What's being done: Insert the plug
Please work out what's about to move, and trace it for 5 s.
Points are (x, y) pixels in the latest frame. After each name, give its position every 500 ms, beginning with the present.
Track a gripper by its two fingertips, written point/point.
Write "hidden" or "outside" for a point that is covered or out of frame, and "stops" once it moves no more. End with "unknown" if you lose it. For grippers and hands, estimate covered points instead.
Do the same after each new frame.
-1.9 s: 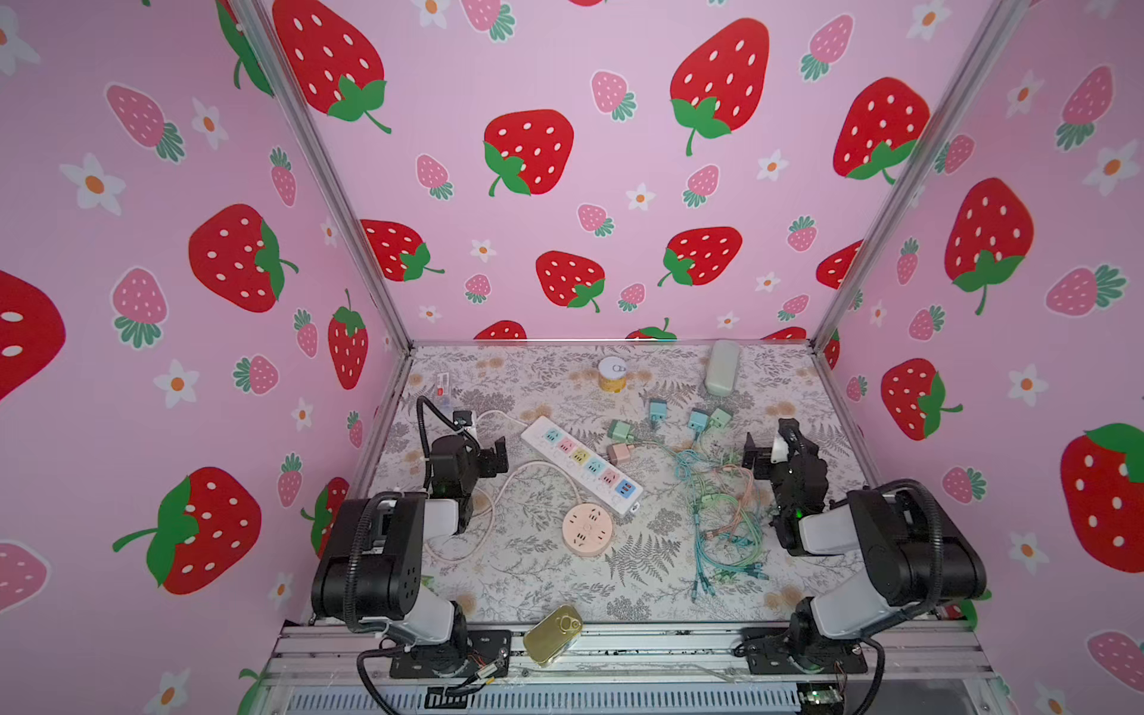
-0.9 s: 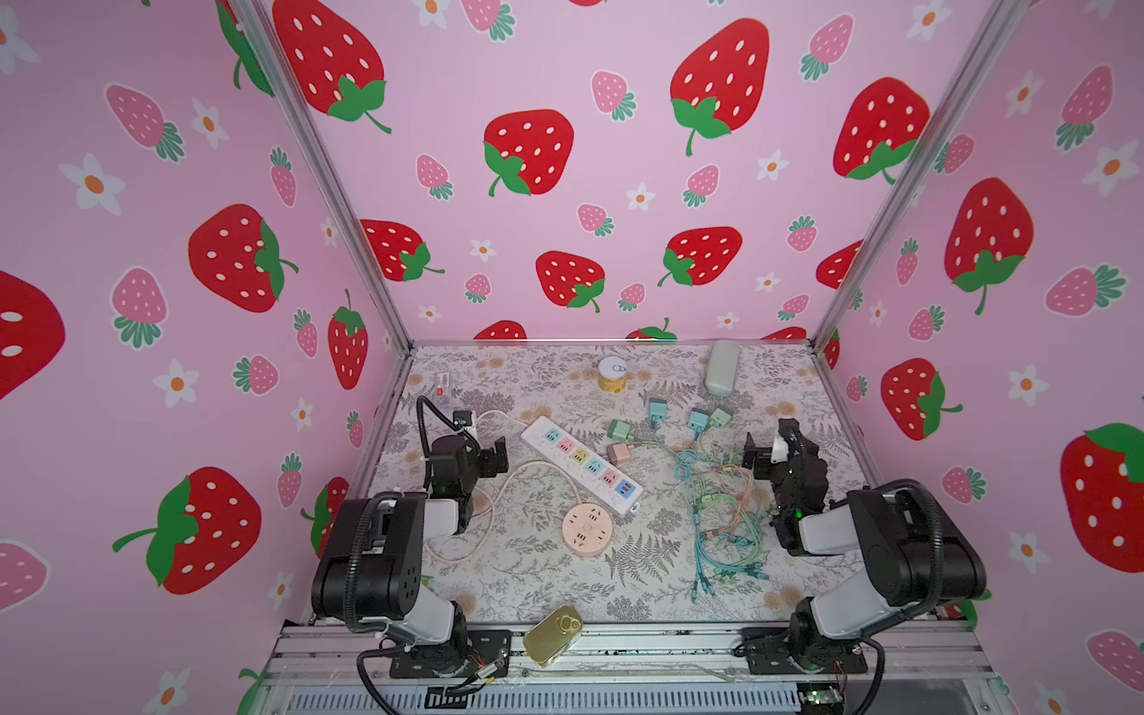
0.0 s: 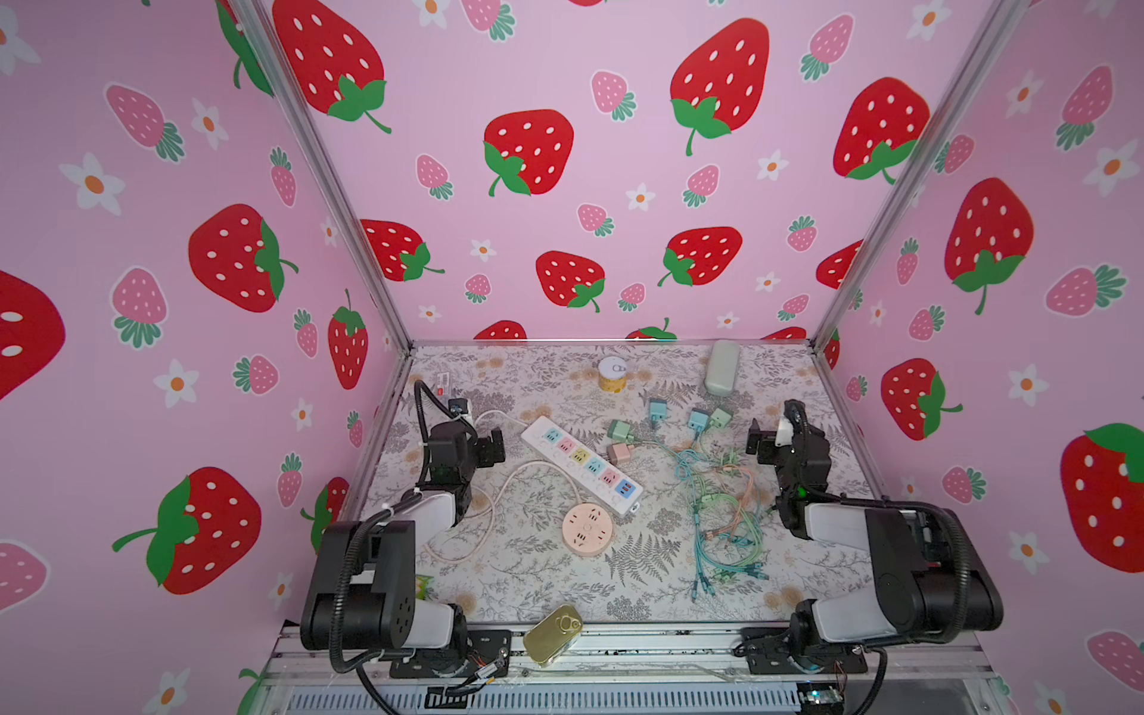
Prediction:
robot's left gripper: (457, 434)/(498, 431) (465, 418)/(508, 416) (488, 421)/(530, 420) (492, 430)/(534, 428) (491, 435)/(533, 432) (492, 436)/(533, 433) (493, 436)/(534, 433) (494, 436)/(535, 433) (494, 436)/(535, 433) (497, 435)/(537, 432) (519, 434)/(555, 433)
robot's right gripper: (756, 420)/(800, 424) (742, 399)/(786, 401) (708, 380)/(749, 378) (672, 392)/(707, 391) (652, 398)/(684, 398) (645, 405)/(674, 407) (640, 408)/(667, 410) (641, 410)/(664, 412) (646, 413)/(663, 413) (642, 416)/(656, 415) (634, 400)/(648, 396)

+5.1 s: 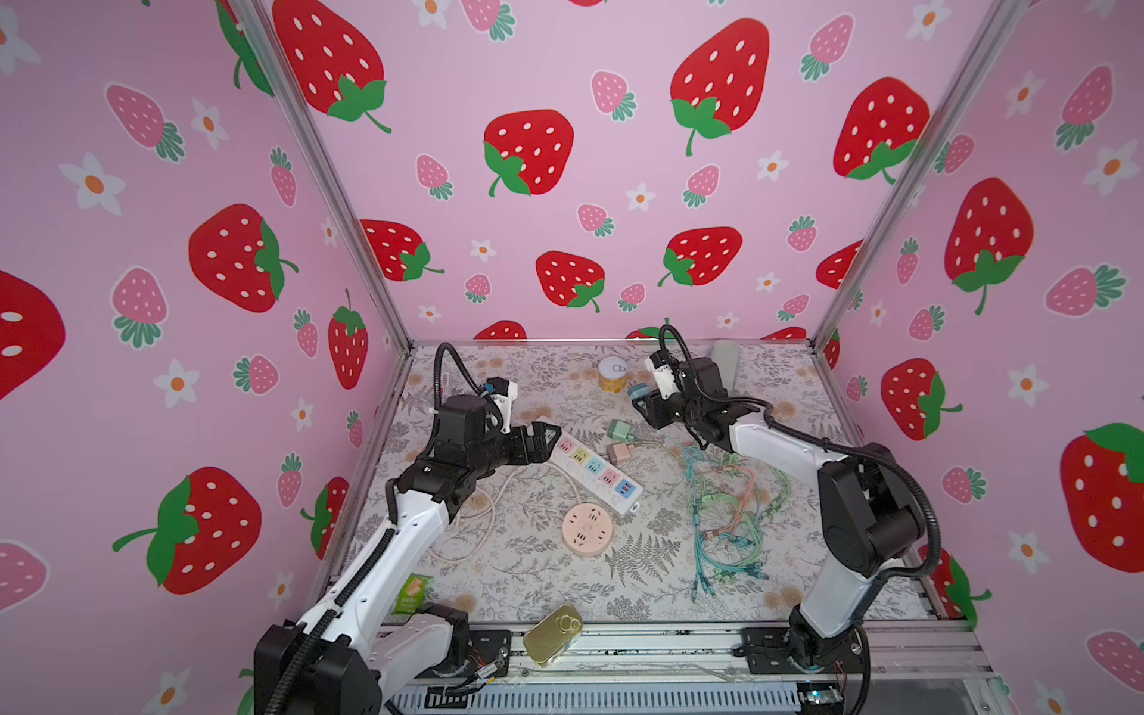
teal charger plug: (640, 393) (624, 409) (608, 422) (602, 429) (601, 431) (602, 431) (602, 421) (597, 395) (606, 388) (612, 389) (615, 393)
robot's left gripper: (524, 432)/(559, 431) (553, 424)/(580, 423) (573, 422)/(595, 422) (584, 427)/(598, 427) (587, 429)/(595, 429) (593, 430)/(598, 429) (589, 419)/(595, 419) (584, 392)/(590, 394) (592, 388)/(597, 390) (599, 390)/(604, 394) (602, 393)/(606, 397)
robot's right gripper: (633, 402)/(646, 398) (617, 419)/(627, 408) (602, 435)/(610, 421) (592, 442)/(600, 426) (591, 444)/(598, 427) (590, 452)/(602, 425) (607, 451)/(625, 418) (608, 457)/(620, 437) (601, 444)/(609, 428) (615, 423)/(618, 412) (620, 416)/(618, 407)

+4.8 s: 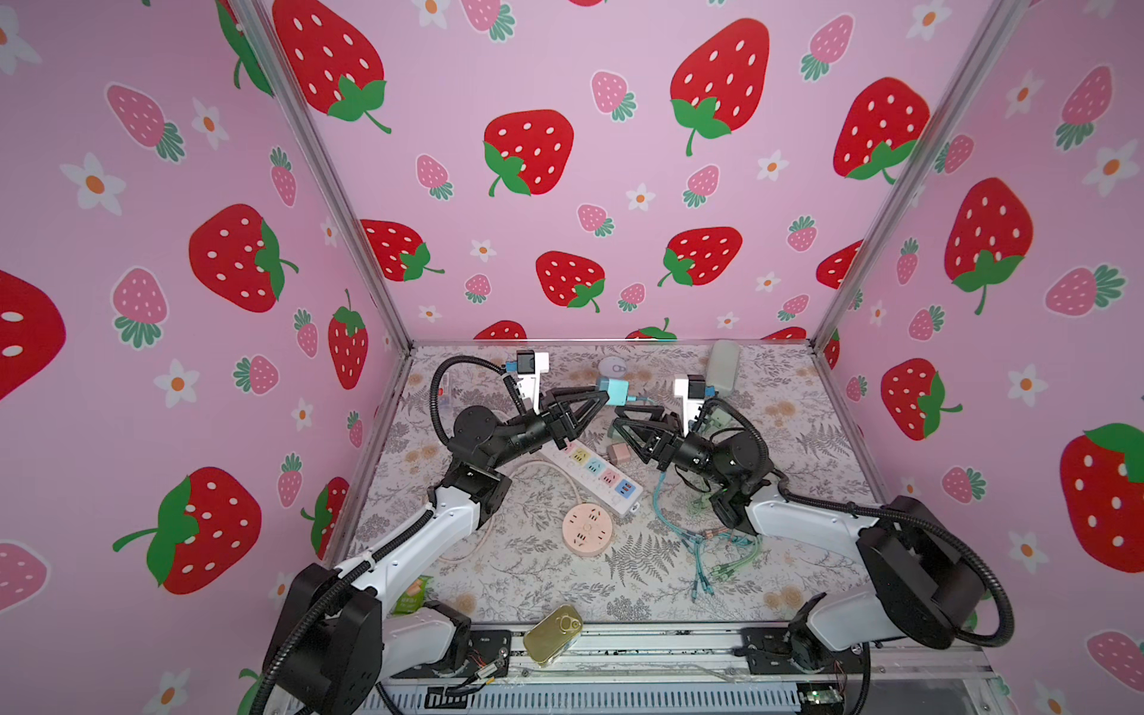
teal charger plug: (615, 391) (615, 395) (616, 395) (615, 393) (615, 390) (615, 388) (614, 375) (609, 349) (592, 353) (572, 386) (565, 402)
robot's left gripper: (602, 390)/(606, 395) (603, 394)/(606, 398) (603, 395)/(606, 400) (603, 395)/(607, 400) (606, 394)/(609, 399) (593, 396)/(602, 405) (562, 407)/(578, 413) (525, 430)/(549, 426) (509, 444)/(534, 435) (510, 447)/(535, 437) (512, 438)/(531, 429)
robot's right gripper: (617, 419)/(617, 410) (619, 410)/(616, 403) (617, 406)/(614, 400) (617, 401)/(615, 397) (617, 399)/(614, 395) (618, 398)/(618, 394) (614, 379)/(618, 375) (610, 353)/(616, 350) (591, 351)/(598, 348) (571, 388)/(578, 385) (558, 407)/(565, 403)

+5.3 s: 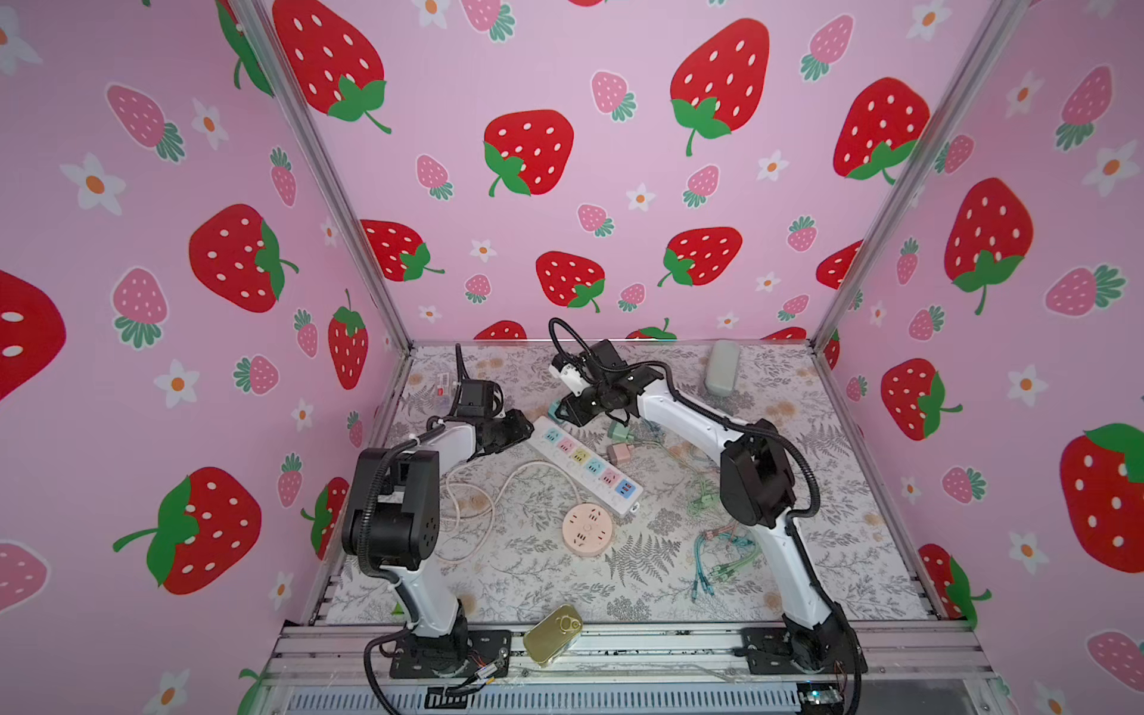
robot's right gripper: (556, 415)/(563, 410) (551, 422)/(558, 417) (552, 428)/(559, 423) (553, 430)/(560, 425) (553, 431)/(560, 426) (553, 431)/(561, 425) (553, 433)/(561, 427) stops

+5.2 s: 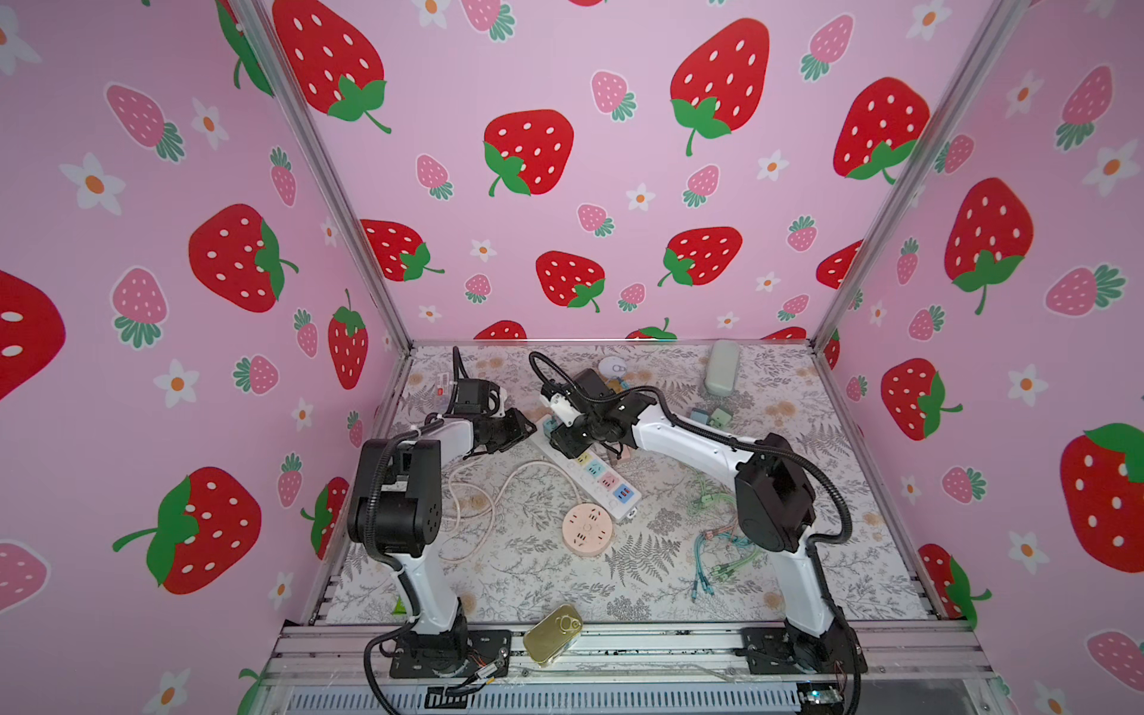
robot's left gripper: (525, 435)/(536, 429) (517, 424)/(534, 415) (512, 440)/(532, 429) (515, 447)/(537, 436) (513, 450)/(536, 439) (513, 455)/(536, 445) (513, 455)/(536, 444) (521, 453)/(542, 443) (541, 442)/(559, 434) (572, 434)/(586, 430) (584, 439)/(596, 435)
robot's right gripper: (551, 445)/(566, 433) (587, 462)/(602, 450) (619, 444)/(634, 433) (618, 431)/(633, 421) (614, 436)/(627, 426) (611, 436)/(623, 426) (615, 436)/(625, 427) (617, 417)/(628, 408) (623, 418)/(634, 406) (610, 436)/(618, 421) (600, 440)/(608, 423)

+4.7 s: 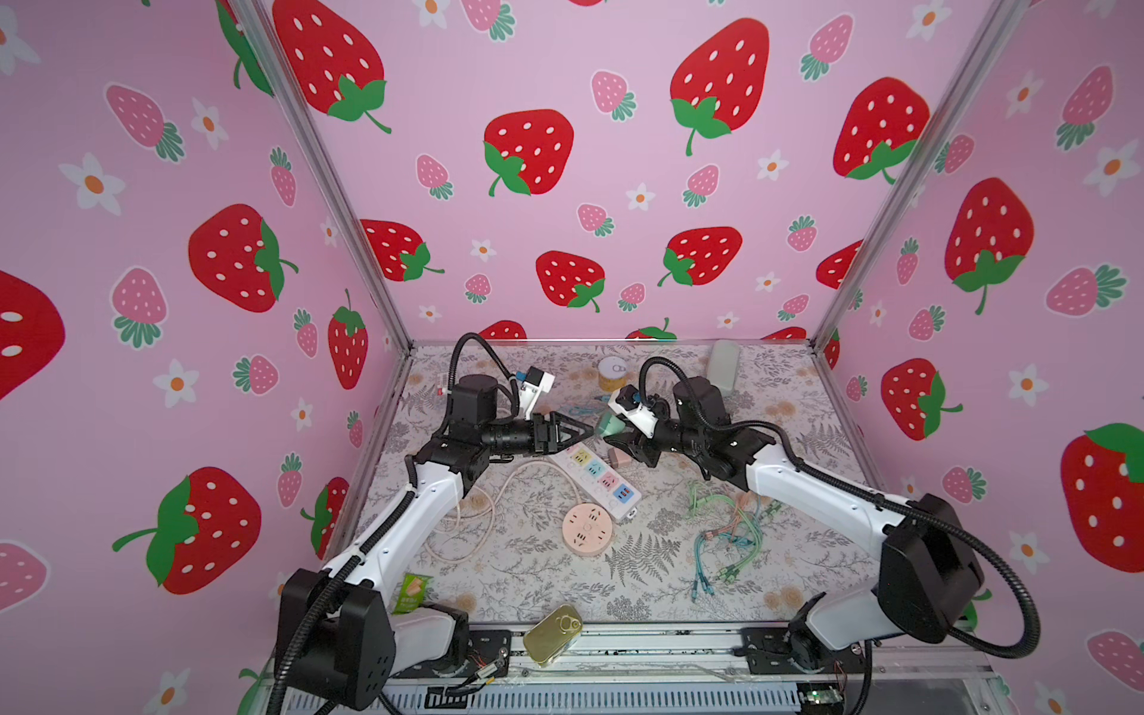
green charger plug: (610, 425) (605, 430) (602, 433) (601, 432) (606, 419) (615, 397) stops
robot's left gripper: (579, 435)/(592, 432) (586, 436)/(597, 432) (591, 436)/(598, 433) (593, 438)/(597, 435) (593, 421)/(597, 419) (608, 396)/(611, 397) (614, 397)/(617, 401) (617, 402)/(620, 406) (616, 401)/(619, 405) (614, 404)/(618, 410) (604, 406)/(612, 416)
robot's right gripper: (605, 439)/(613, 423) (598, 442)/(605, 425) (592, 449)/(598, 430) (598, 452)/(607, 431) (610, 450)/(623, 426) (621, 442)/(629, 426) (634, 420)/(634, 408) (629, 409)/(628, 402) stops

